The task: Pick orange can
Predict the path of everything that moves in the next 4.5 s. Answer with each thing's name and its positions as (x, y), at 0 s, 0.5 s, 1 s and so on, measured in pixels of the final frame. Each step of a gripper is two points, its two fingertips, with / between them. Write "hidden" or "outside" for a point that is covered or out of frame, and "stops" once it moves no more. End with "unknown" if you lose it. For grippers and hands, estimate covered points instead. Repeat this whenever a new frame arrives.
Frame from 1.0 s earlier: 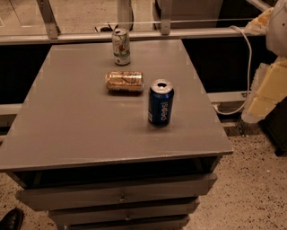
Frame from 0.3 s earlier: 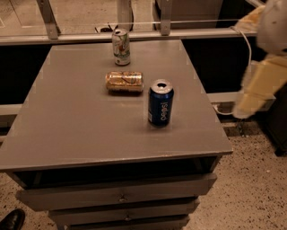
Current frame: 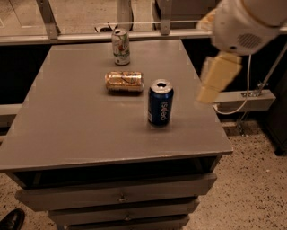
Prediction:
orange can: (124, 82) (124, 82) (124, 82) (124, 82) (124, 82) (124, 82) (124, 82) (124, 82) (123, 81) (116, 69)
robot gripper: (202, 104)/(204, 78) (160, 96)/(163, 71) (144, 91)/(148, 67) (121, 83)/(124, 62) (106, 81)/(110, 62) (112, 90)/(116, 69) (116, 97)/(120, 75) (117, 96)/(120, 76) (117, 91)/(121, 77) (111, 79)/(115, 67)

